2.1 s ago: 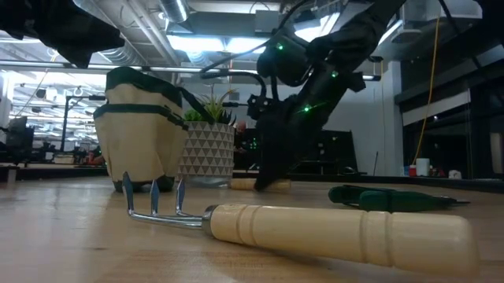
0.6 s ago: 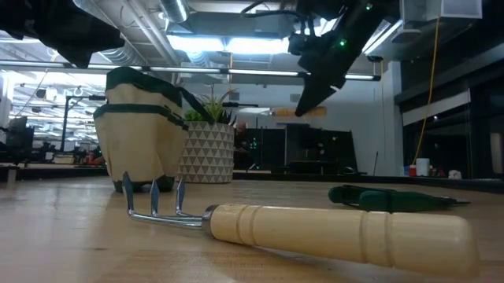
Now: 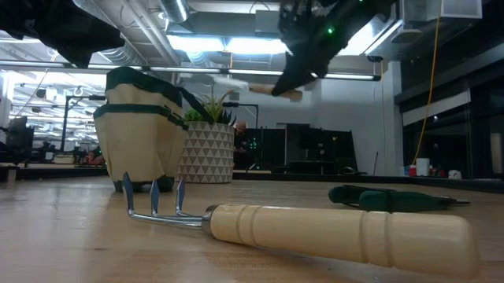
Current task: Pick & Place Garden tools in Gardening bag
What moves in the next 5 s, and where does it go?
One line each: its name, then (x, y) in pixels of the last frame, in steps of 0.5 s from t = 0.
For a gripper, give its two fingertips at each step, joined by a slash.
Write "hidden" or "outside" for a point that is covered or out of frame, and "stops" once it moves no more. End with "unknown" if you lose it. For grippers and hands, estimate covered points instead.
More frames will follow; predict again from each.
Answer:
wooden-handled trowel: (259, 88) (236, 44) (232, 24) hidden hidden hidden (201, 57) (212, 72) (216, 72) (195, 74) (182, 78)
robot's right gripper: (272, 94)/(274, 94) (245, 49)/(246, 52) (244, 35)/(243, 36) (230, 4)/(230, 9) (206, 22)/(207, 25) (207, 50)/(208, 49) (215, 64)/(216, 63) (231, 84)/(232, 83) (232, 82)/(229, 77) (214, 73)/(210, 67) (193, 73)/(189, 65)

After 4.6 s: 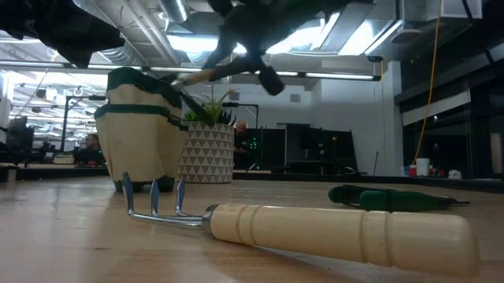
wooden-handled trowel: (187, 81) (180, 78) (176, 76) (173, 72) (164, 67) (156, 74) (151, 77) (147, 77) (143, 75) (140, 74) hidden
beige and green gardening bag: (142, 129) (142, 130) (142, 131) (142, 131) (141, 131) (138, 130) (135, 130) stops
robot's right gripper: (209, 79)/(204, 72) (191, 69)/(187, 61) (191, 71)/(186, 63) (187, 67)/(180, 51) (181, 58)/(176, 40) (176, 68)/(171, 50) (173, 64)/(169, 45) (175, 67)/(169, 48) (176, 68)/(169, 48) (169, 48)/(166, 17) (176, 21)/(186, 9)

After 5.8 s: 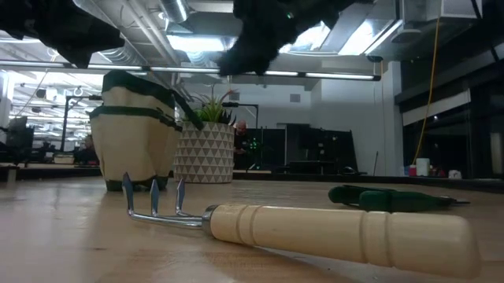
robot's right gripper: (218, 66)/(220, 76) (251, 84)/(252, 93) (253, 76)/(252, 89) (262, 82)/(258, 95) (311, 93)/(291, 107) (411, 124)/(374, 143) (498, 159)/(443, 174) outside/(470, 182) (458, 168)/(418, 173) (431, 166)/(400, 168) (386, 164)/(369, 165)

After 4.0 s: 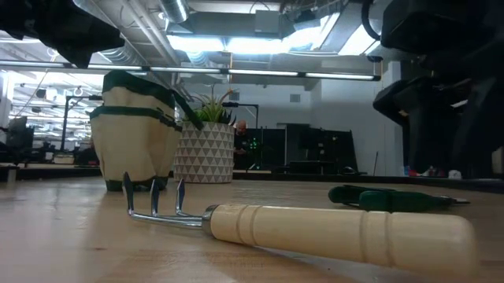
green pruning shears: (395, 199) (395, 199) (395, 199) (395, 199) (395, 199) (379, 180) (363, 161) (347, 141) (319, 101) (292, 60) (274, 31)
robot's right gripper: (458, 168)/(418, 173) (431, 166)/(400, 168) (386, 164)/(369, 165) (384, 177)/(366, 174) (405, 204)/(388, 198) (395, 200)/(388, 199) (370, 184)/(368, 184) (333, 155)/(332, 157) (306, 122)/(305, 124) (271, 60)/(271, 64) (253, 29)/(253, 33)

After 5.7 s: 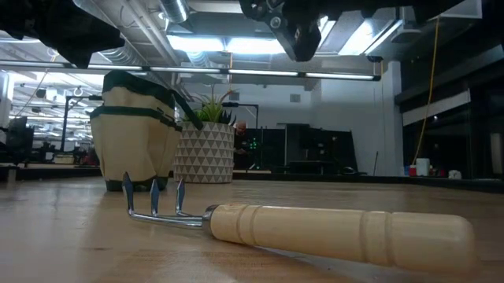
green pruning shears: (262, 7) (237, 6) (211, 4) (191, 5) (185, 7) (187, 11) (164, 12) (161, 17) (157, 23) (150, 36) (149, 25)
robot's right gripper: outside outside outside outside outside outside (155, 3)/(156, 5) (146, 4)/(147, 7) (150, 17)/(151, 19) (148, 32)/(149, 35) (144, 19)/(145, 21)

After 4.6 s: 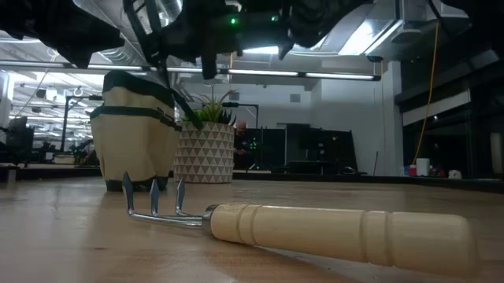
green pruning shears: (149, 39) (150, 22) (141, 38) (142, 57) (147, 74) (150, 82) hidden hidden hidden hidden hidden
robot's right gripper: (145, 40)/(146, 42) (145, 17)/(146, 19) (138, 35)/(139, 38) (139, 55)/(141, 57) (147, 74)/(149, 75) (149, 84)/(151, 85) (146, 83)/(150, 86) (141, 57)/(148, 65) (156, 43)/(160, 56) (224, 29)/(217, 43) (285, 52)/(271, 67)

